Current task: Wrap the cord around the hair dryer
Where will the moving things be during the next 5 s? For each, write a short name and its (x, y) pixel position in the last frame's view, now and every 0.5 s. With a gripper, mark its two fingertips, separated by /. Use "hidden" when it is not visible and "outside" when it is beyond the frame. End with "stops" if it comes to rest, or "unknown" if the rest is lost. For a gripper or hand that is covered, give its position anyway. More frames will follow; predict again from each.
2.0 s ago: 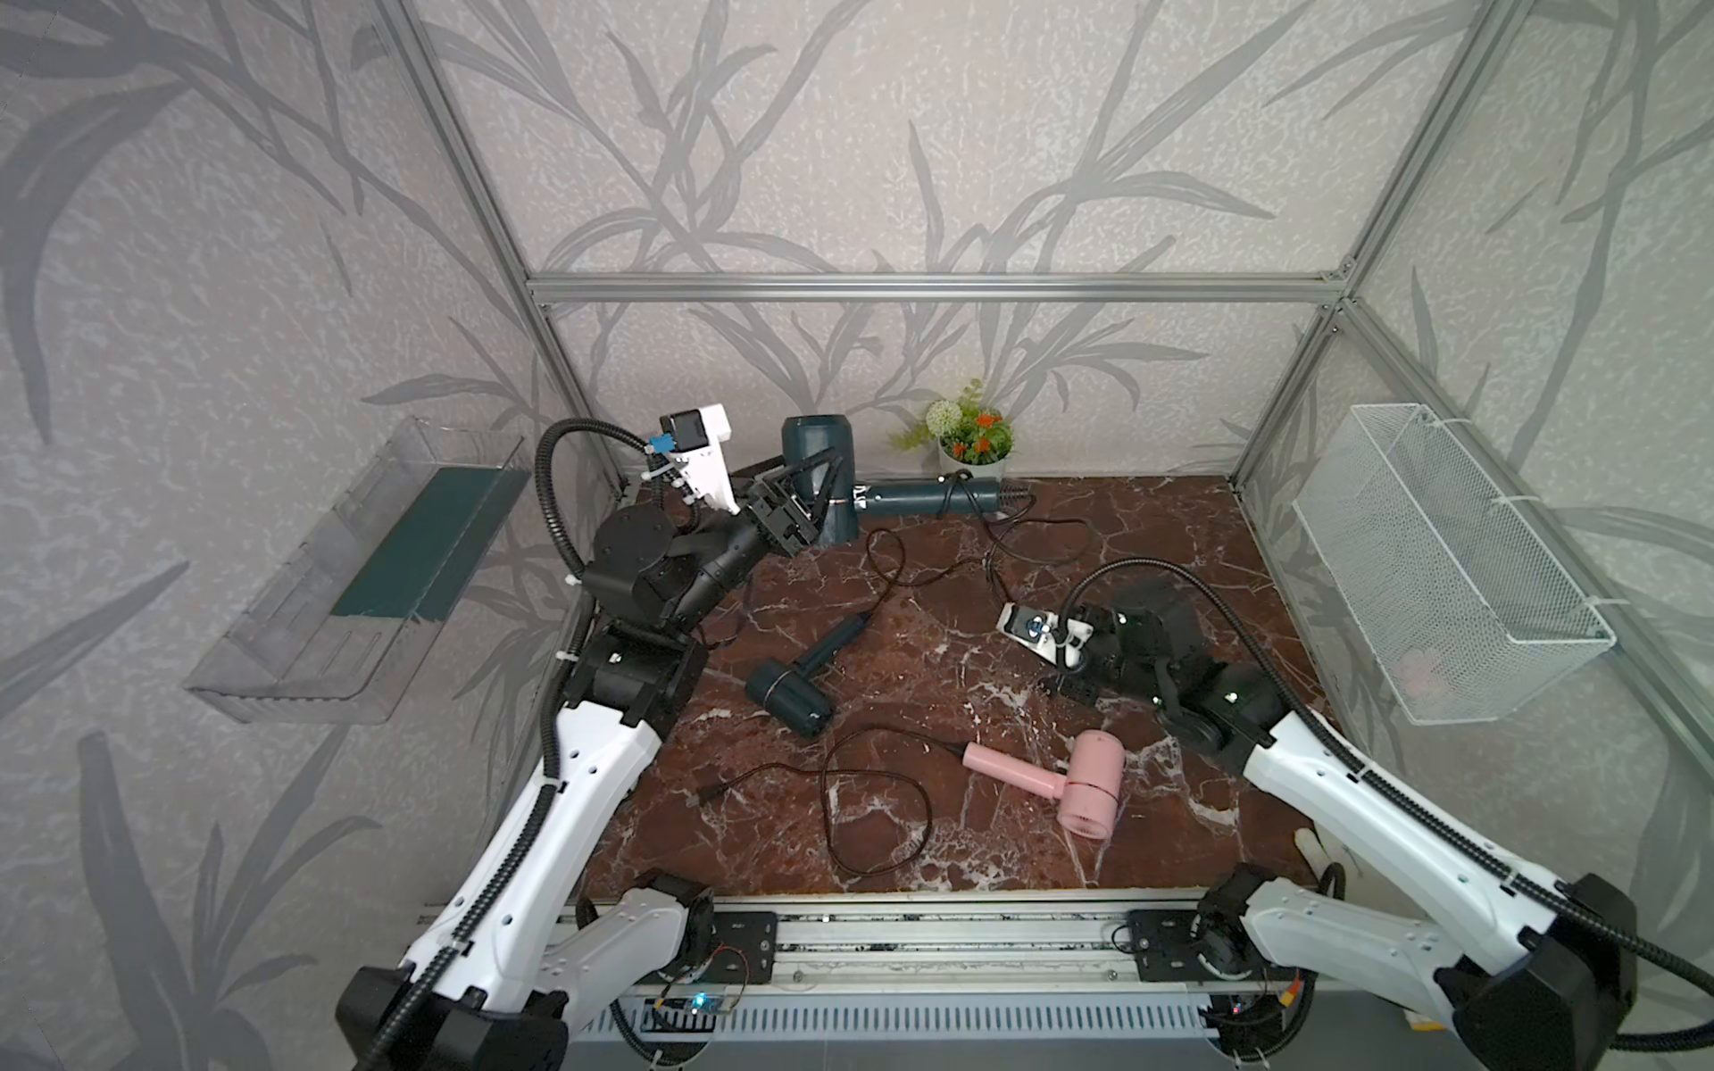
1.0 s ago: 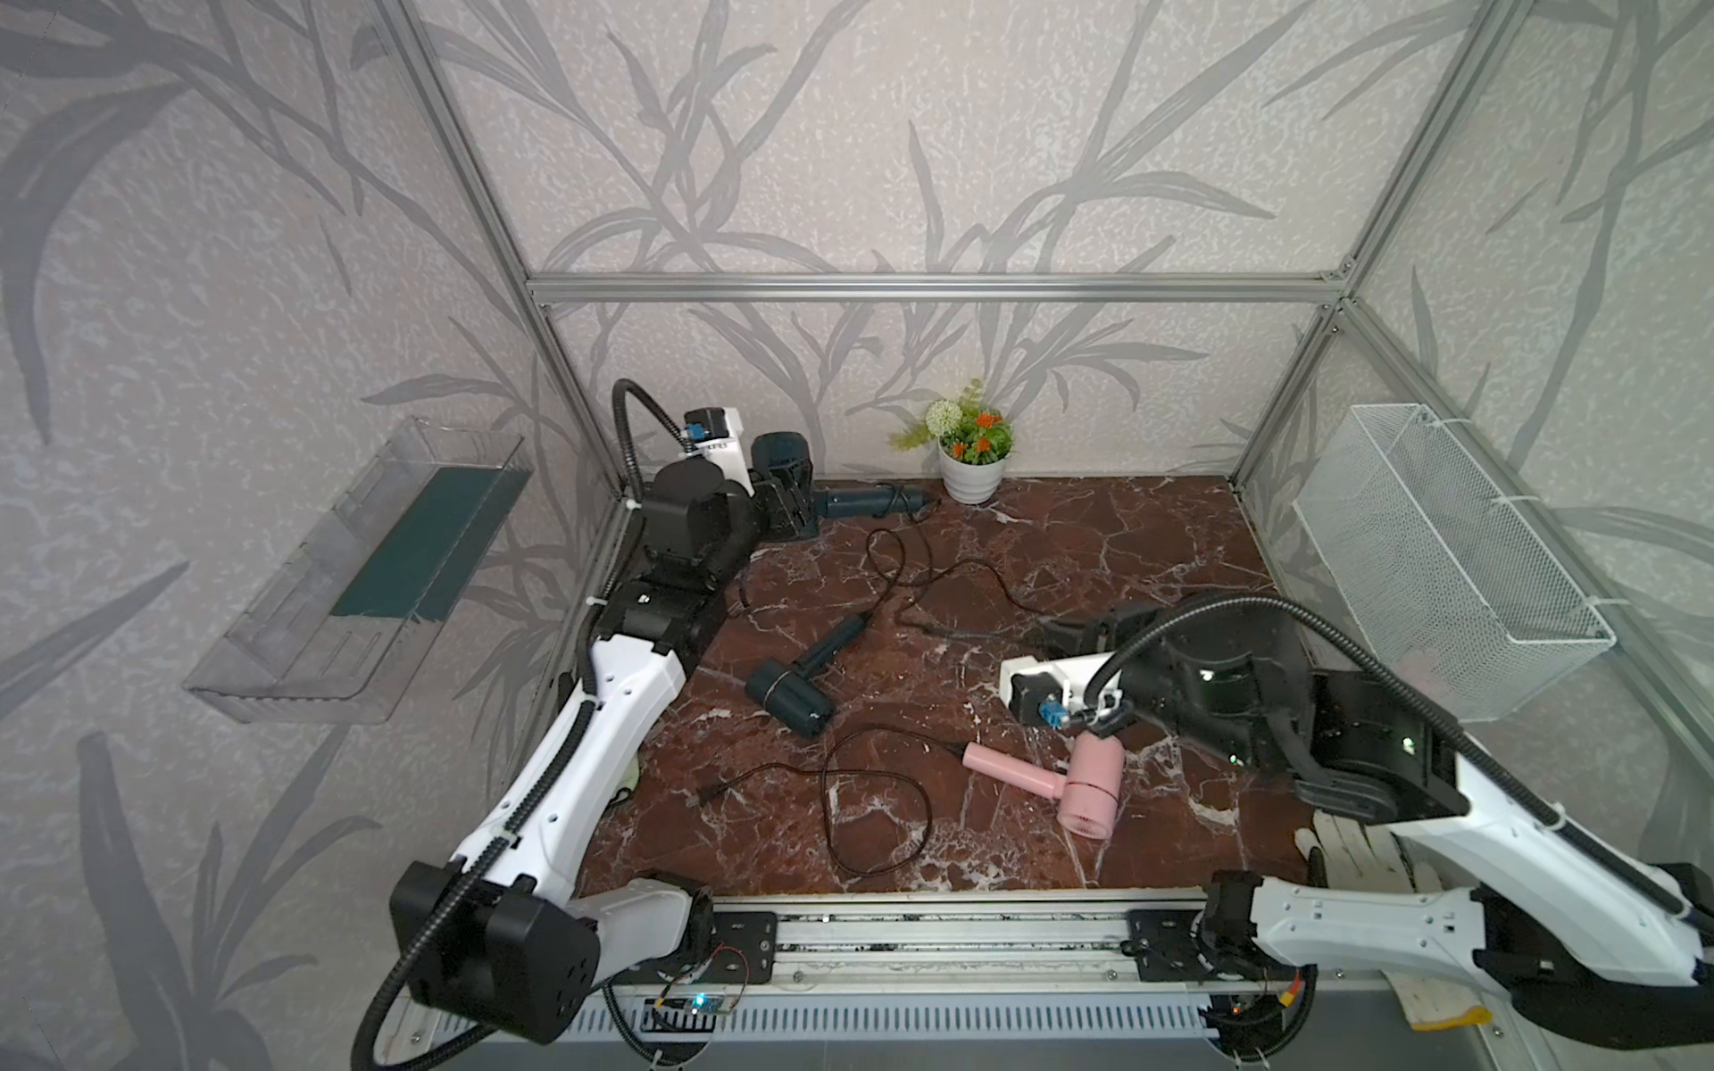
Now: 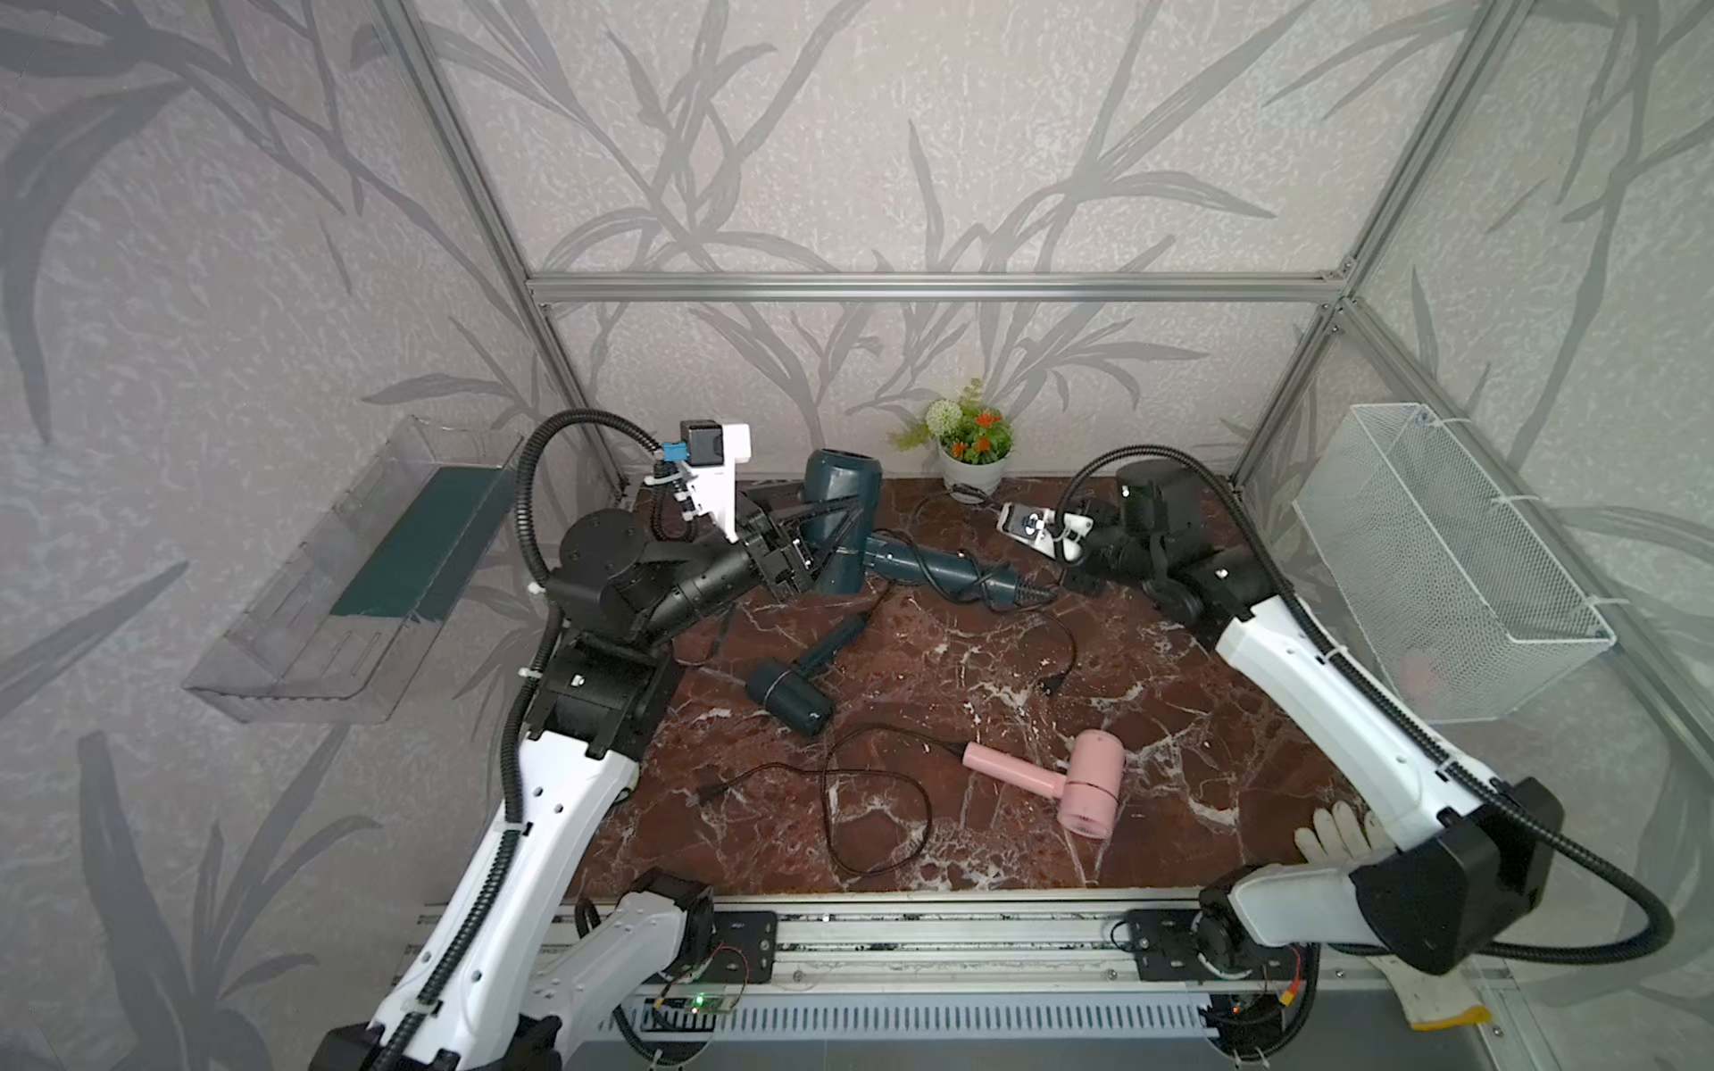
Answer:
dark teal hair dryer: (897, 544) (832, 501) (882, 555) (879, 540) (856, 503) (893, 530) (901, 569) (920, 561) (931, 551) (911, 567) (893, 555)
left gripper: (852, 498)/(844, 546) (805, 476)/(808, 522) (860, 521)/(852, 564) (847, 507)/(845, 552) (811, 475)/(819, 523) (862, 499)/(861, 544) (876, 539)/(861, 582) (891, 515)/(877, 561) (891, 492)/(882, 542) (862, 481)/(868, 538) (839, 492)/(844, 548)
right gripper: (1055, 565)/(1058, 576) (1013, 598)/(1015, 609) (994, 517)/(994, 528) (1001, 576)/(1004, 585) (1013, 676)/(1020, 684) (986, 552)/(988, 563) (1009, 530)/(1010, 540) (1044, 605)/(1048, 614) (1019, 601)/(1018, 615) (970, 595)/(962, 611) (958, 602)/(952, 617)

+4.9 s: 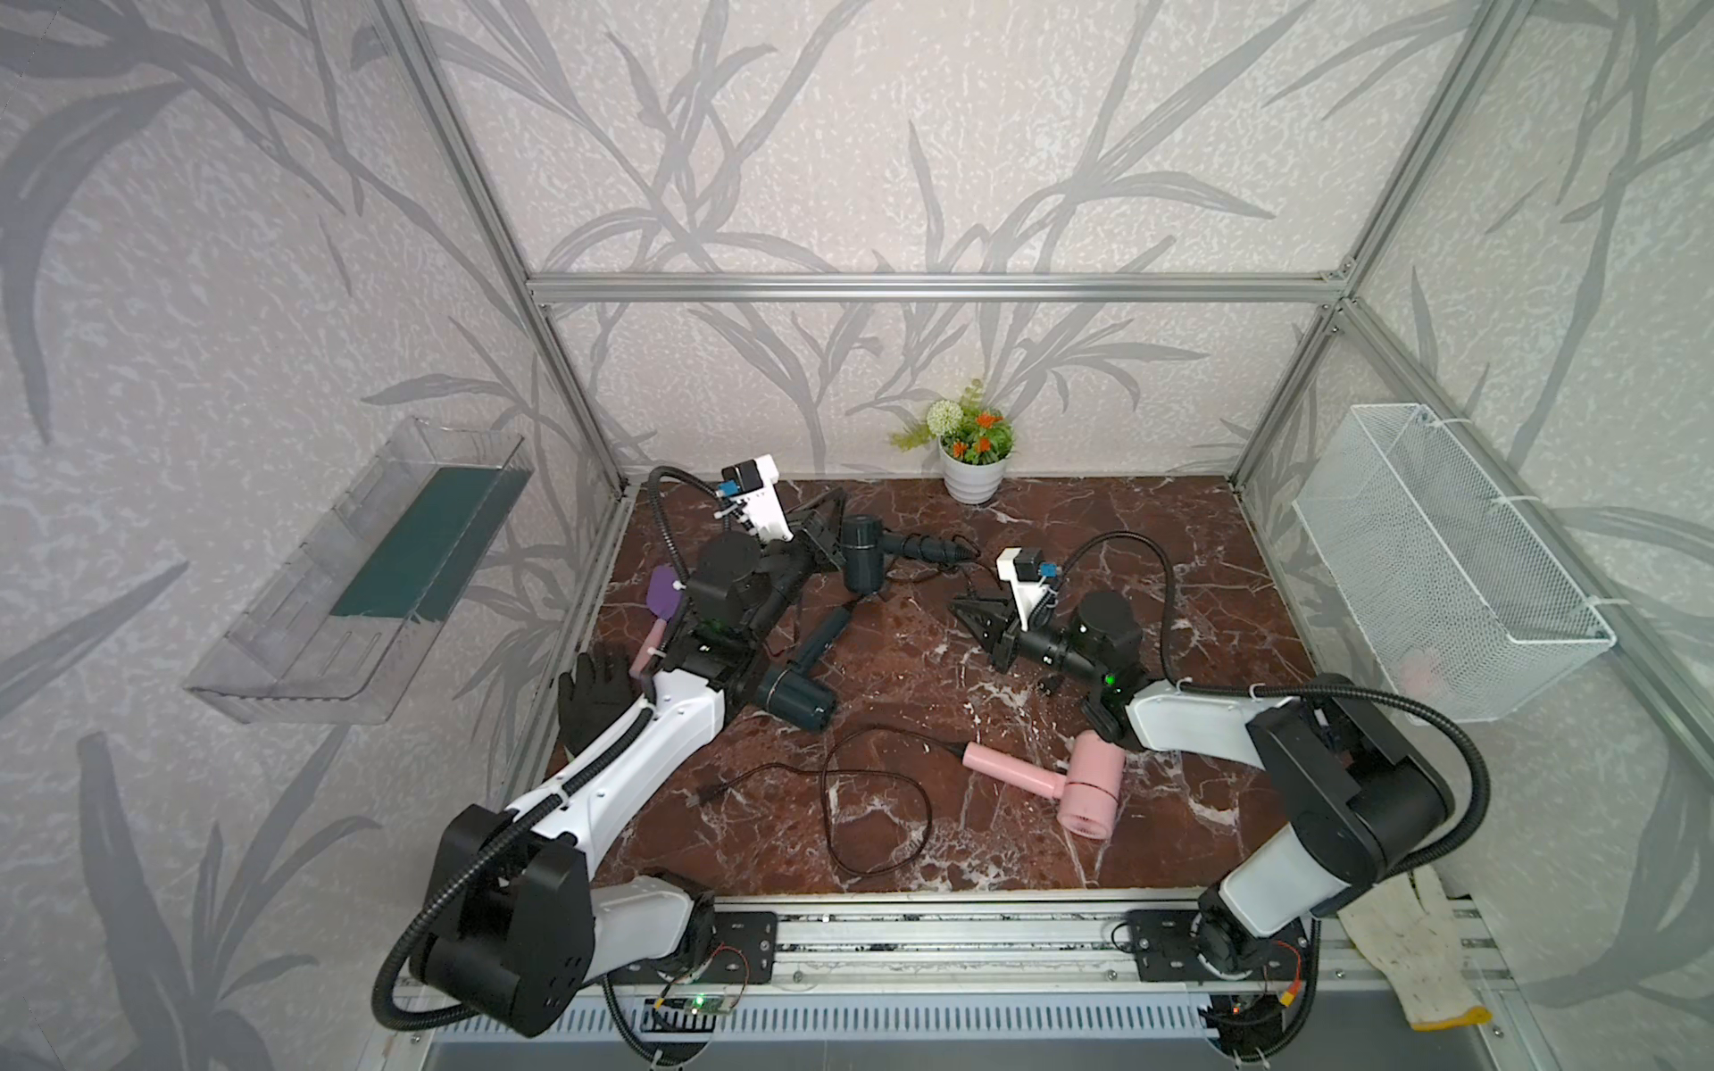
dark teal hair dryer: (892, 552) (897, 568) (897, 568) (897, 568) (897, 568) (897, 567) (900, 563) (905, 546) (927, 609) (931, 597) (941, 557)
left gripper: (841, 490)/(846, 549) (833, 498)/(833, 546) (881, 525)/(857, 546) (886, 540)/(857, 562) (888, 545)/(857, 569) (889, 547)/(857, 571) (887, 550)/(858, 574) (892, 538)/(865, 565) (904, 605)/(875, 640) (902, 599)/(871, 635) (912, 560)/(888, 597)
right gripper: (959, 597)/(953, 613) (953, 621)/(948, 635) (953, 608)/(948, 621) (951, 608)/(946, 621) (949, 608)/(944, 621) (946, 605)/(941, 619) (954, 606)/(950, 619) (977, 610)/(980, 621) (1029, 592)/(1034, 600) (1026, 613)/(1030, 622) (991, 610)/(986, 623)

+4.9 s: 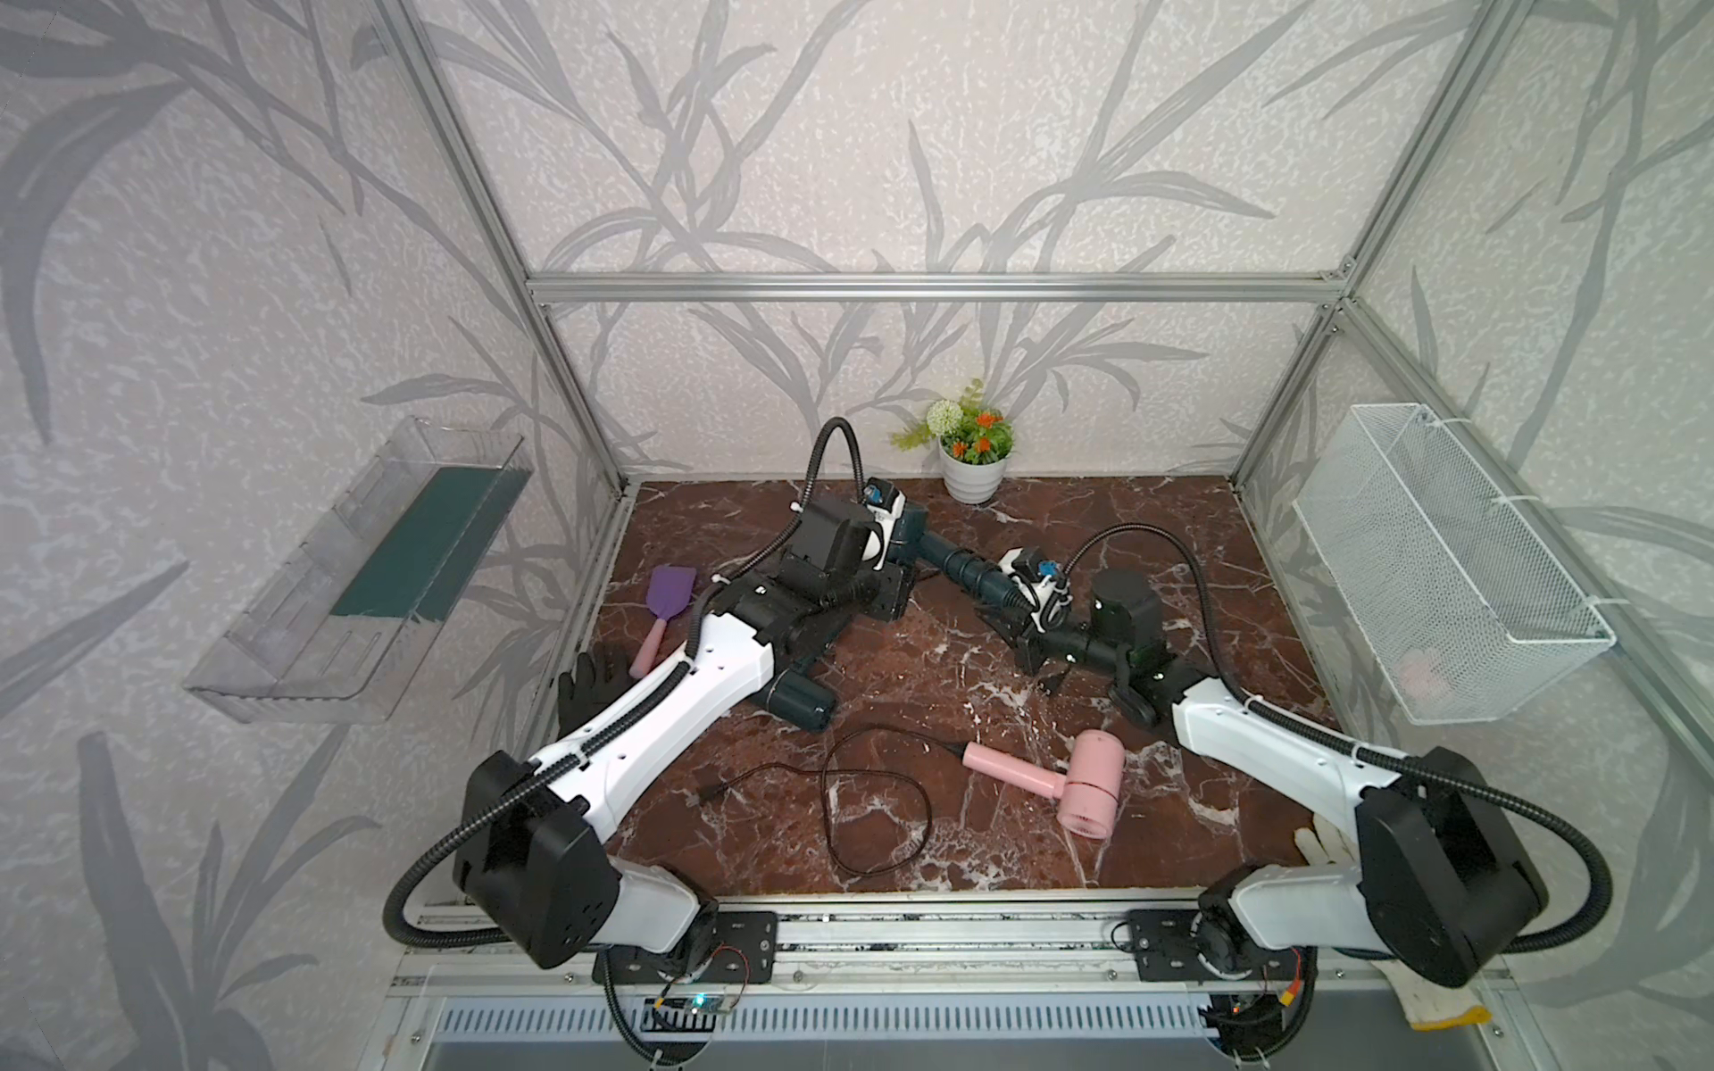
dark teal hair dryer: (945, 560) (910, 538) (906, 540) (905, 538) (902, 540) (903, 545) (912, 556) (913, 557) (911, 599) (906, 625) (902, 630)
left gripper: (916, 562)/(892, 600) (889, 546)/(865, 578) (891, 546)/(863, 574) (892, 546)/(862, 573) (893, 546)/(862, 570) (899, 548)/(866, 569) (909, 558)/(877, 577) (910, 560)/(878, 578) (920, 597)/(885, 616) (919, 625)/(882, 644) (911, 635)/(874, 652)
right gripper: (994, 610)/(988, 624) (977, 605)/(972, 619) (960, 625)/(957, 639) (944, 615)/(942, 628) (969, 603)/(971, 614) (992, 600)/(999, 609) (1015, 603)/(1023, 609) (1013, 593)/(1021, 601) (1008, 617)/(1016, 623) (1002, 641)/(1010, 646) (994, 652)/(1003, 658)

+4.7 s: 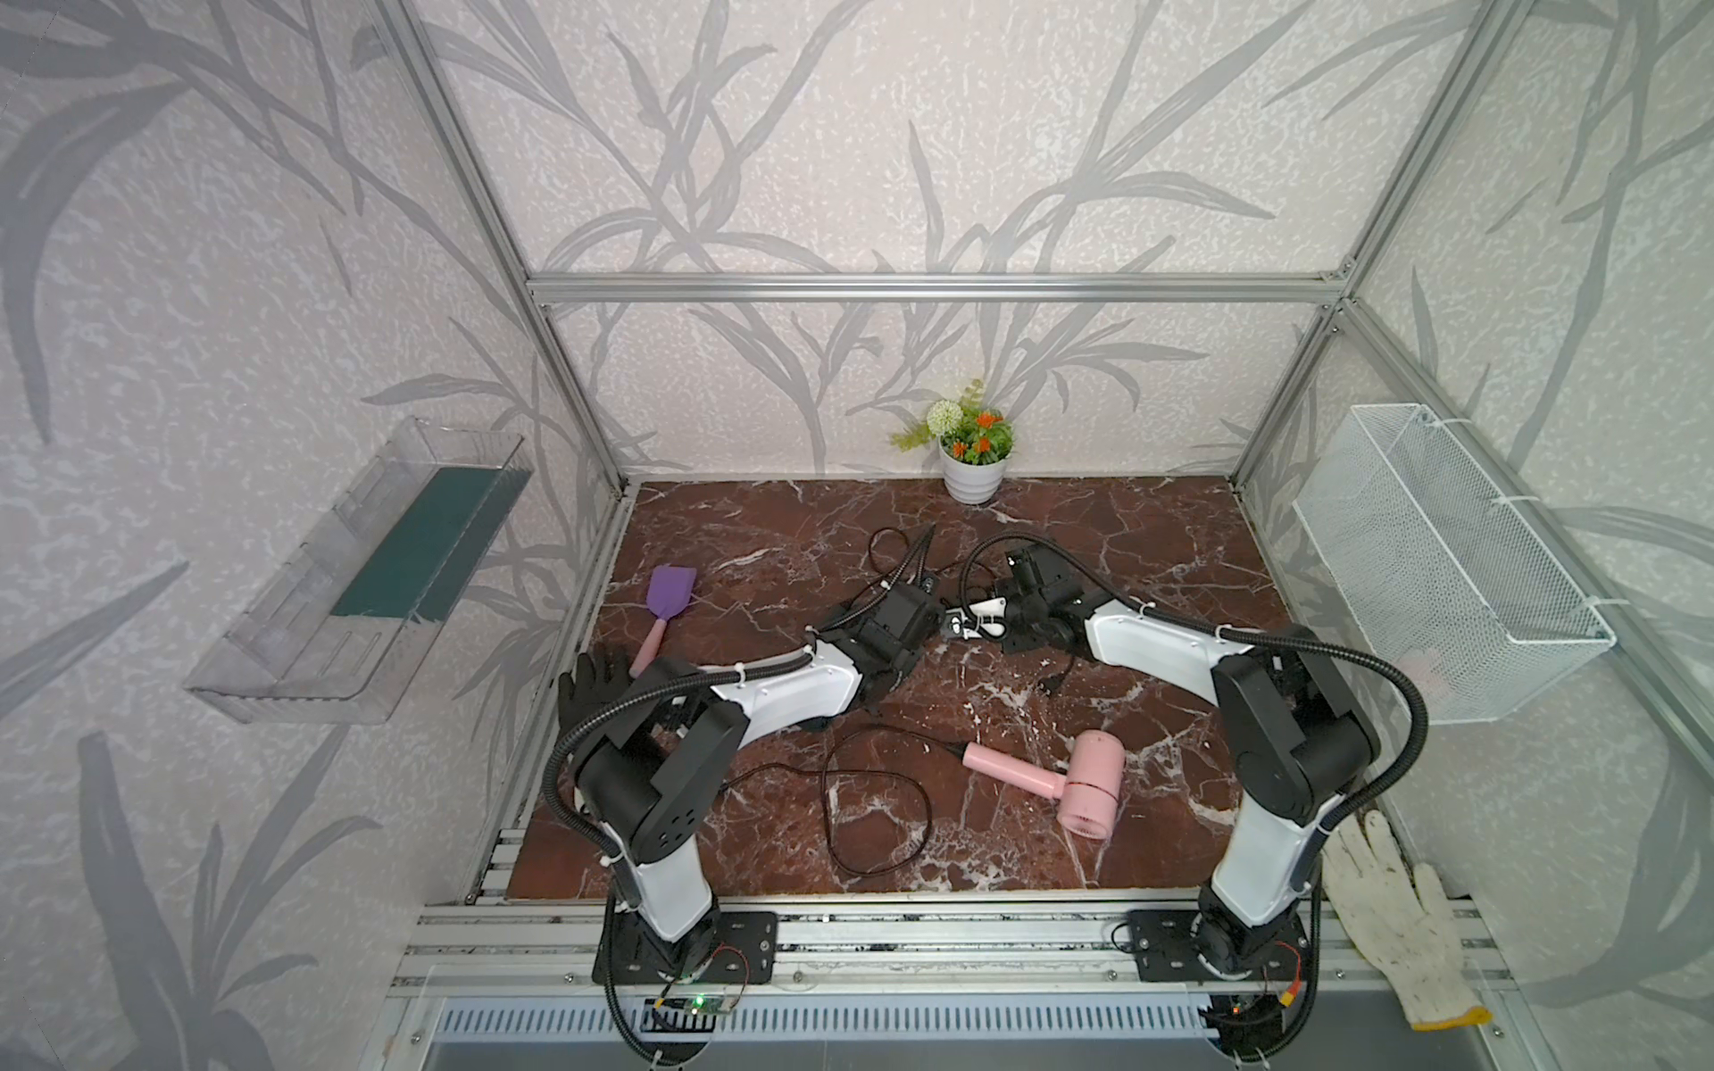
left gripper: (919, 627)/(881, 645) (908, 640)/(870, 656) (897, 653)/(860, 667) (831, 625)/(801, 648) (812, 654)/(780, 673) (821, 653)/(788, 672) (855, 640)/(821, 661) (881, 633)/(844, 653) (903, 628)/(864, 647) (910, 619)/(870, 635) (913, 616)/(870, 629)
right gripper: (1002, 643)/(1010, 648) (991, 657)/(999, 663) (980, 672)/(988, 677) (989, 635)/(1001, 646) (996, 624)/(1013, 637) (1003, 611)/(1025, 625) (997, 602)/(1019, 617) (993, 598)/(1013, 615) (989, 595)/(1008, 613) (959, 594)/(980, 608) (948, 581)/(972, 592)

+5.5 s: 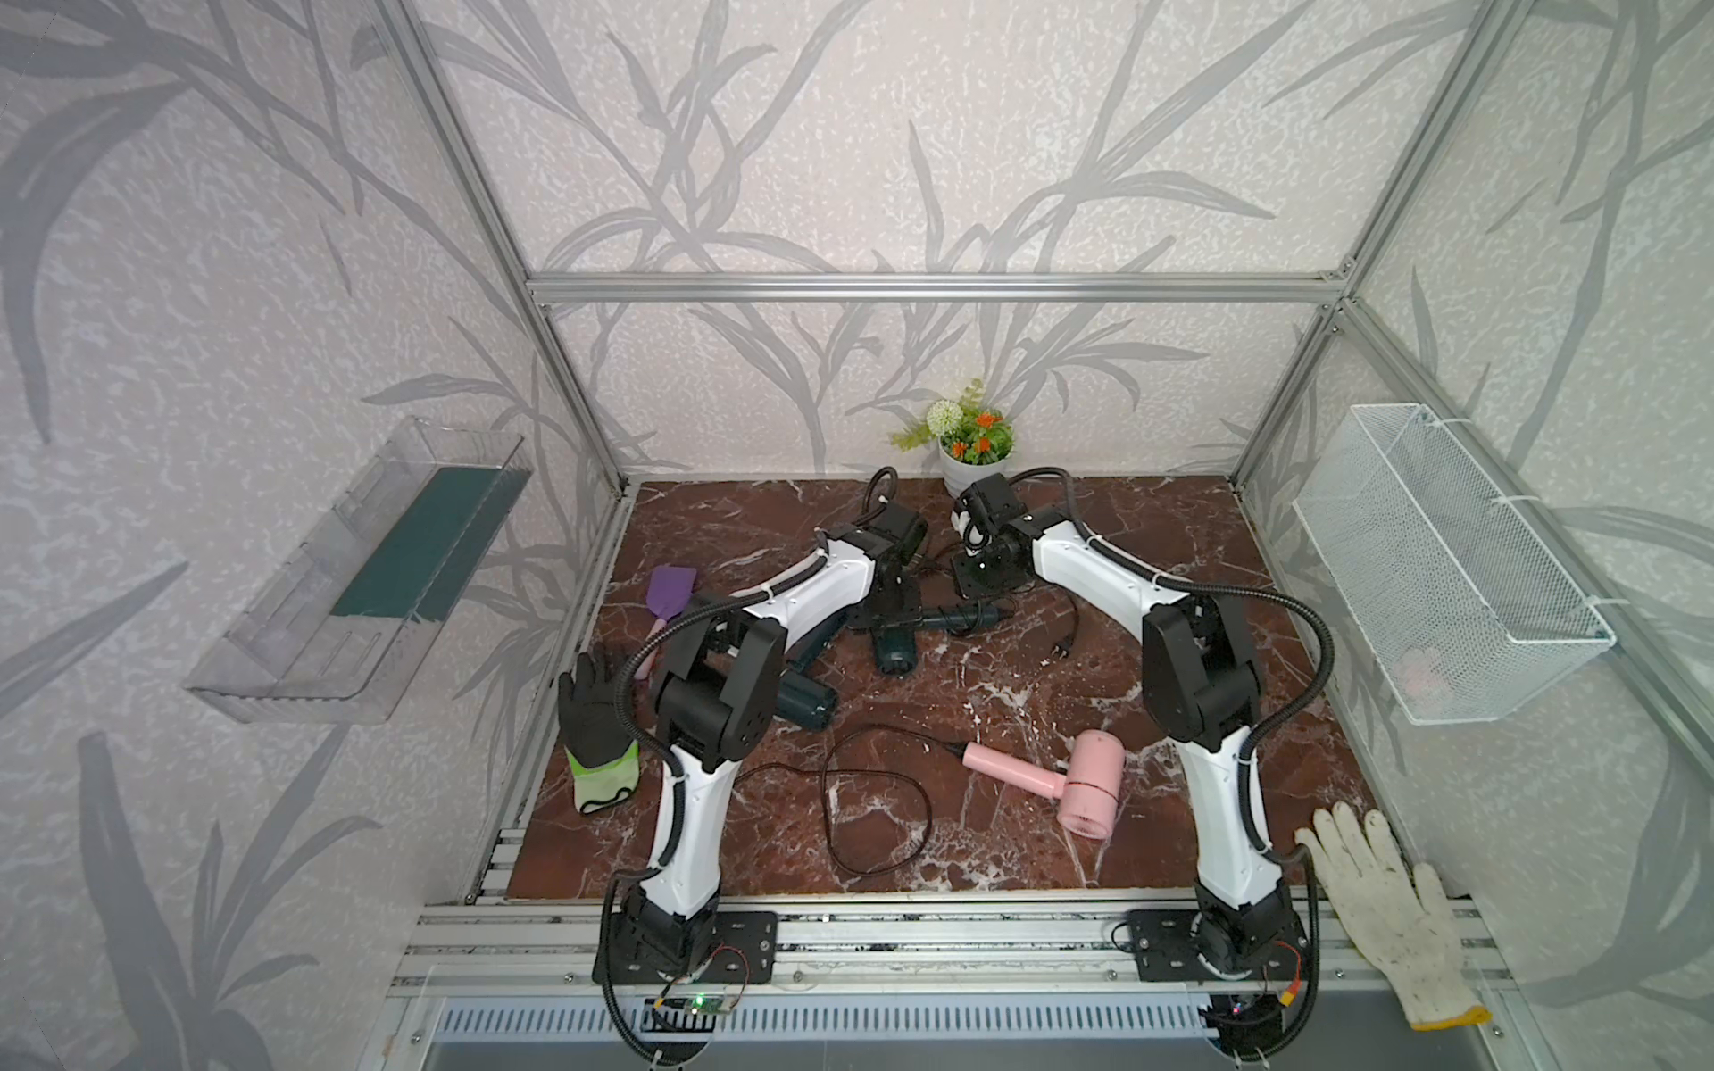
dark teal hair dryer: (919, 629) (928, 617) (938, 605) stops
dark teal hair dryer: (801, 677) (801, 677) (801, 677) (801, 677) (801, 677) (802, 677) (803, 677) (801, 675) (783, 637) (757, 499) (836, 409)
left gripper: (916, 610)/(873, 624) (926, 597)/(883, 608) (935, 584)/(893, 592) (935, 568)/(895, 573) (839, 668)/(796, 687) (822, 694)/(779, 712) (825, 701)/(782, 715) (823, 705)/(781, 715) (793, 666)/(753, 678) (755, 528)/(716, 544) (833, 439)/(791, 455)
right gripper: (956, 586)/(980, 597) (978, 579)/(1000, 591) (1000, 572)/(1019, 585) (1012, 570)/(1031, 584) (997, 604)/(1020, 617) (991, 615)/(1015, 628) (988, 620)/(1012, 633) (986, 624)/(1010, 637) (984, 621)/(1010, 640) (982, 607)/(1016, 648) (1007, 603)/(1035, 637)

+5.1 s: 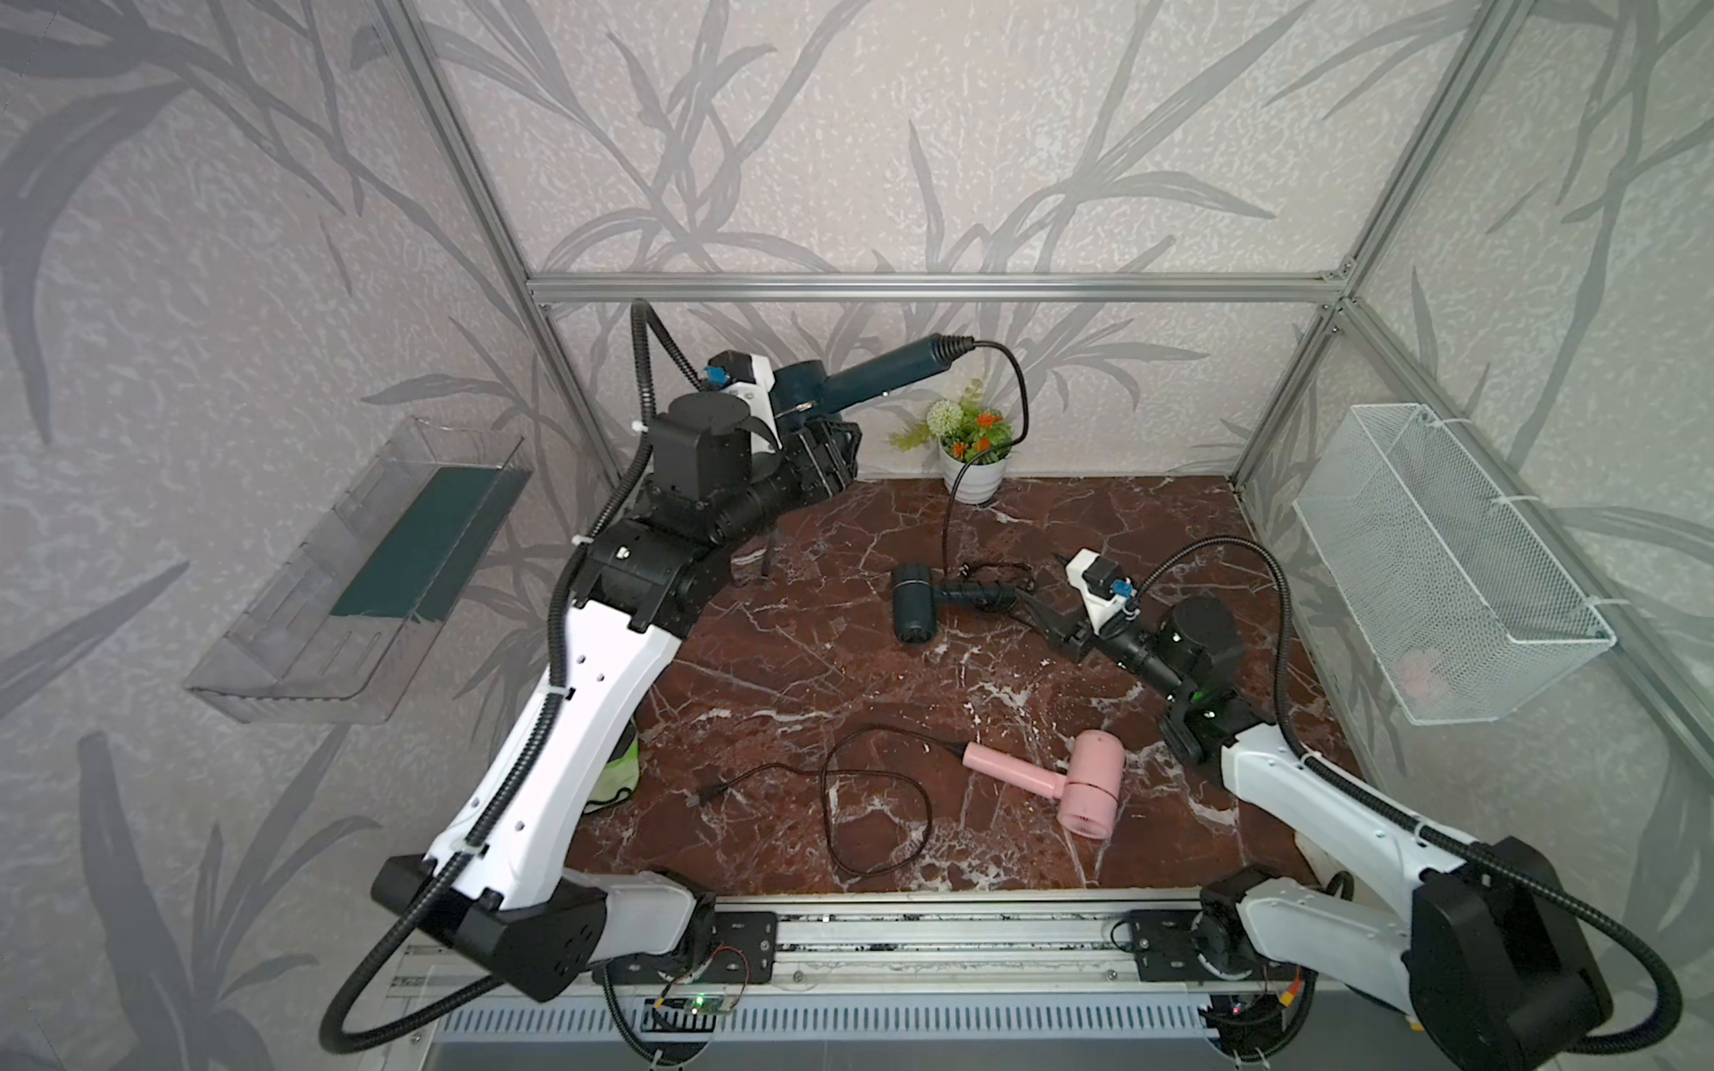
dark teal hair dryer: (852, 391) (826, 311) (822, 319) (828, 332) (837, 344) (857, 376) (894, 465) (879, 462) (863, 459) (860, 435) (862, 412)
left gripper: (849, 420)/(806, 436) (843, 354)/(794, 376) (837, 364)/(789, 384) (842, 379)/(793, 396) (849, 389)/(802, 405) (859, 412)/(818, 429) (867, 487)/(842, 509) (861, 486)/(831, 509) (856, 485)/(821, 509) (854, 465)/(817, 486) (854, 444)/(817, 463)
right gripper: (1012, 602)/(1039, 635) (1030, 626)/(1051, 658) (1020, 655)/(1036, 680) (990, 629)/(1008, 654) (963, 626)/(977, 646) (966, 650)/(976, 660) (1028, 607)/(1036, 615) (1028, 617)/(1036, 626) (1028, 628)/(1036, 636) (1002, 647)/(1010, 655) (975, 661)/(983, 669)

